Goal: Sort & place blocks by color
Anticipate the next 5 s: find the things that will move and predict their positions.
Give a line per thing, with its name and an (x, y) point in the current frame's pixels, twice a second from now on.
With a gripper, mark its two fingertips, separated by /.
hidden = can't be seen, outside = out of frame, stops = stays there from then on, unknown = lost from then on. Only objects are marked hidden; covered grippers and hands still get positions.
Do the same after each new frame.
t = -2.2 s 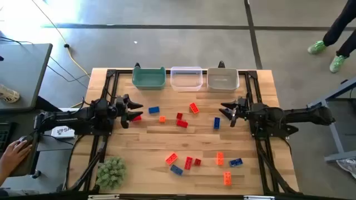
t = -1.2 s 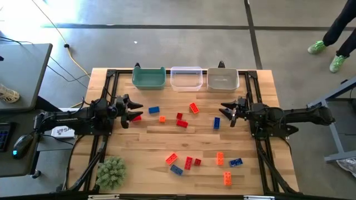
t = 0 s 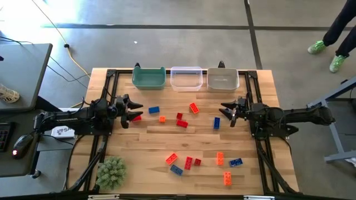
robot's right gripper: (219, 109)/(221, 104) (219, 109)/(221, 104) (219, 109)/(221, 104) (219, 109)/(221, 104) (219, 109)/(221, 104) (219, 108)/(221, 103) (220, 105)/(221, 101) (227, 92)/(228, 89) (226, 88)/(229, 86) (216, 103)/(220, 103) (214, 112)/(220, 114)

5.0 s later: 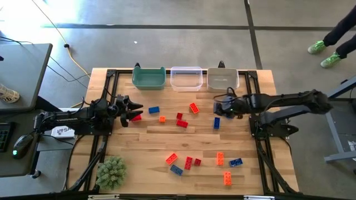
blue brick: (217, 123) (217, 123) (217, 123) (214, 120) (211, 117) (208, 109) (208, 84) (219, 76) (222, 80) (221, 82) (221, 83)
robot's left gripper: (143, 107)/(143, 112) (143, 107)/(143, 112) (144, 107)/(144, 112) (144, 107)/(144, 112) (143, 105)/(144, 110) (143, 104)/(144, 109) (143, 104)/(144, 109) (143, 104)/(144, 109) (143, 104)/(144, 109) (142, 102)/(143, 106) (140, 97)/(142, 103)
robot's right gripper: (214, 112)/(220, 114) (215, 118)/(221, 119) (214, 121)/(220, 122) (214, 123)/(220, 123) (214, 124)/(218, 124) (203, 109)/(206, 109) (209, 78)/(213, 78) (223, 77)/(227, 76) (222, 81)/(226, 81) (218, 81)/(224, 81) (217, 73)/(223, 74)

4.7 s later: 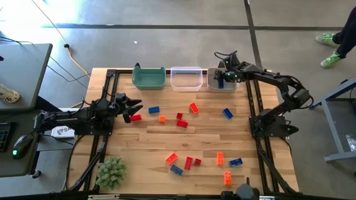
red brick: (135, 118) (135, 118) (135, 118) (135, 118) (135, 118) (135, 118) (135, 118) (136, 115) (142, 102) (148, 89) (152, 81)
robot's left gripper: (142, 101)/(143, 106) (139, 94)/(141, 100) (140, 103)/(142, 110) (143, 110)/(145, 115) (138, 113)/(139, 119) (135, 114)/(138, 120) (134, 115)/(136, 121) (135, 117)/(136, 120) (142, 115)/(142, 117) (152, 99)/(153, 101) (150, 75)/(151, 76)
robot's right gripper: (217, 78)/(223, 79) (215, 72)/(221, 73) (210, 76)/(216, 77) (209, 78)/(215, 78) (208, 79)/(214, 79) (208, 79)/(214, 79) (208, 80)/(214, 79) (208, 80)/(213, 79) (206, 83)/(211, 82) (202, 90)/(207, 88) (201, 94)/(206, 92)

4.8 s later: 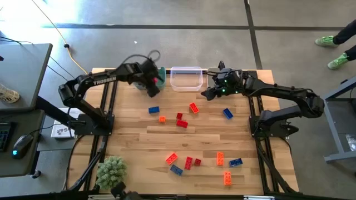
orange brick: (194, 108) (194, 108) (194, 108) (194, 108) (194, 108) (194, 108) (194, 108) hidden hidden hidden (186, 101)
robot's left gripper: (152, 81)/(153, 83) (146, 72)/(148, 74) (147, 76)/(149, 78) (146, 76)/(150, 79) (147, 74)/(151, 78) (149, 79)/(154, 84) (150, 82)/(154, 87) stops
robot's right gripper: (201, 94)/(206, 91) (201, 92)/(206, 90) (200, 97)/(205, 94) (199, 101)/(204, 97) (196, 107)/(202, 104) (193, 109)/(199, 106) (189, 102)/(195, 98) (191, 109)/(197, 105) (192, 111)/(198, 107) (194, 112)/(197, 110) (185, 106)/(188, 104)

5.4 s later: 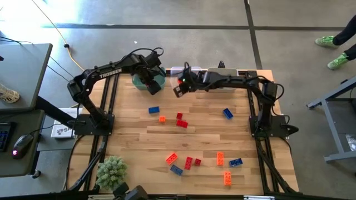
orange brick: (182, 84) (185, 84) (187, 83) (189, 83) (189, 83) (189, 83) (189, 83) (189, 83) (189, 83) (189, 83) hidden
blue brick: (154, 110) (154, 110) (154, 110) (154, 110) (154, 110) (154, 110) (154, 110) (154, 110) (154, 110) (155, 105) (156, 102)
robot's left gripper: (151, 83)/(155, 88) (153, 89)/(156, 94) (152, 94)/(155, 99) (152, 96)/(155, 102) (156, 100)/(157, 106) (152, 106)/(152, 112) (151, 106)/(152, 112) (150, 108)/(151, 114) (151, 110)/(151, 113) (154, 105)/(155, 108) (155, 101)/(155, 105)
robot's right gripper: (181, 87)/(184, 85) (189, 74)/(192, 72) (190, 78)/(193, 74) (190, 77)/(194, 74) (190, 77)/(194, 74) (190, 77)/(194, 74) (190, 77)/(194, 74) (190, 78)/(193, 74) (187, 81)/(190, 79) (183, 90)/(185, 89) (174, 102)/(176, 100)

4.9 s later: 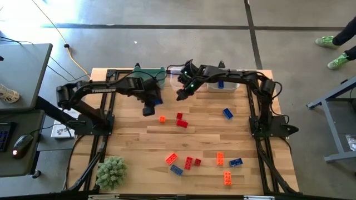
blue brick: (156, 102) (155, 105) (155, 107) (155, 106) (158, 104) (160, 102) (163, 101) (174, 99) (188, 98) hidden hidden
robot's left gripper: (155, 101)/(155, 105) (152, 104)/(152, 108) (152, 106)/(152, 110) (152, 104)/(152, 108) (156, 101)/(156, 105) (159, 97)/(158, 102) (159, 94)/(159, 100) (158, 92)/(159, 101) (157, 90)/(159, 98) (159, 81)/(163, 89) (163, 76)/(167, 84)
robot's right gripper: (177, 100)/(179, 99) (165, 104)/(168, 103) (163, 104)/(166, 103) (159, 102)/(163, 100) (158, 102)/(162, 101) (159, 101)/(162, 101) (160, 101)/(161, 100) (174, 102)/(176, 101) (193, 98)/(194, 97) (215, 79)/(217, 77) (220, 79)/(222, 78)

